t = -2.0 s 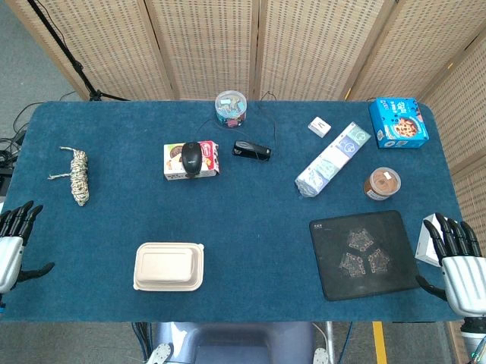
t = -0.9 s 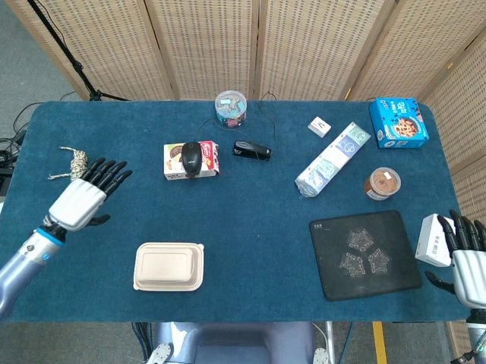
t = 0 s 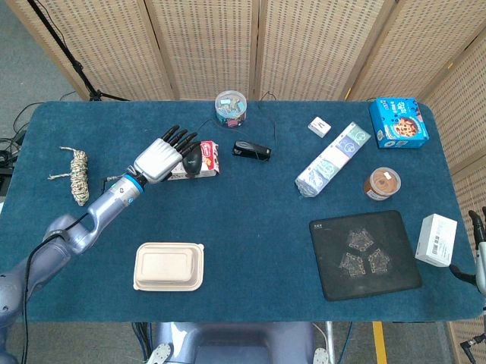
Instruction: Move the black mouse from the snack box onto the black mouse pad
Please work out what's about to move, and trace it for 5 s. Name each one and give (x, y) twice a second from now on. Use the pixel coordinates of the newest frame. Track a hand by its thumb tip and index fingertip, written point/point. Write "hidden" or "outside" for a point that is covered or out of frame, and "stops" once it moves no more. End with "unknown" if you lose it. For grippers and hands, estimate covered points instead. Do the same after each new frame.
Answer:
black mouse: (191, 158) (191, 158) (191, 158) (191, 156) (205, 162) (235, 190) hidden hidden hidden (267, 238) (267, 238)
left robot hand: (172, 174)/(200, 143) (182, 172)/(207, 143) (185, 174)/(206, 150) (185, 172)/(206, 149) (201, 178)/(222, 158) (238, 212)/(257, 197) (261, 241)/(280, 227) (270, 253)/(292, 239) (269, 250)/(299, 227) (217, 228)/(252, 187) (124, 226)/(134, 170)
right robot hand: (450, 266)/(470, 211) (456, 265)/(478, 210) (460, 265)/(483, 210) (460, 265)/(483, 210) (458, 265)/(481, 210) (456, 266)/(479, 211) (456, 266)/(480, 210) (455, 267)/(479, 211) (454, 267)/(477, 211) (449, 268)/(470, 212) (439, 270)/(457, 214)

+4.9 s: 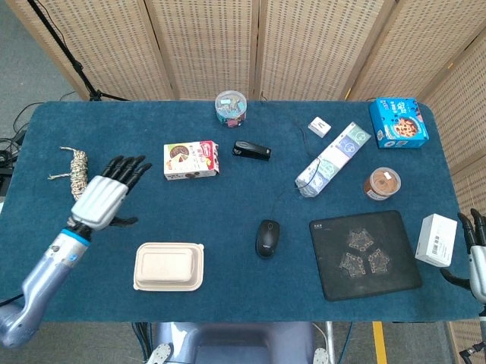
black mouse: (267, 238) (267, 238) (267, 238) (267, 238) (267, 238) hidden (267, 238) hidden hidden (291, 235) (291, 235)
left robot hand: (137, 219)/(151, 164) (72, 254)/(67, 196) (63, 254)/(57, 194) (59, 251)/(52, 191) (58, 249)/(49, 188) (57, 247)/(48, 187) (57, 246)/(48, 186) (59, 247)/(52, 187) (62, 249)/(56, 188) stops
right robot hand: (440, 269)/(459, 213) (434, 271)/(452, 215) (389, 262)/(400, 206) (324, 254)/(328, 199) (271, 247)/(270, 193) (251, 248)/(248, 195) (247, 248)/(239, 196) (257, 246)/(252, 196) (277, 247)/(277, 199) (288, 248)/(291, 203) (286, 248)/(290, 209)

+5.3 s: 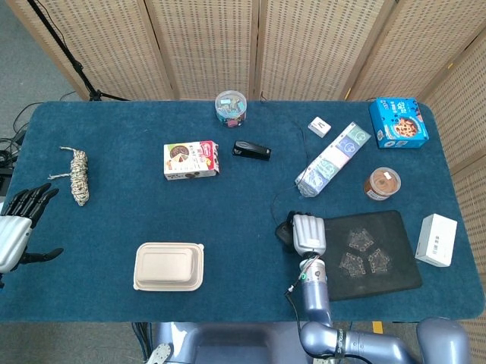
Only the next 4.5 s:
black mouse: (290, 236) (287, 232) (320, 222) (363, 227) (376, 244) (363, 249) (356, 250) (354, 251) (356, 249) (357, 247)
left robot hand: (63, 249)/(58, 190) (63, 249)/(59, 190) (65, 253)/(63, 193) (68, 255)/(66, 195) stops
right robot hand: (286, 247)/(290, 214) (283, 244)/(289, 211) (315, 235)/(327, 202) (356, 241)/(374, 211) (368, 258)/(388, 229) (356, 263)/(373, 233) (351, 264)/(365, 234) (348, 264)/(363, 235) (349, 262)/(363, 233) (347, 259)/(362, 227)

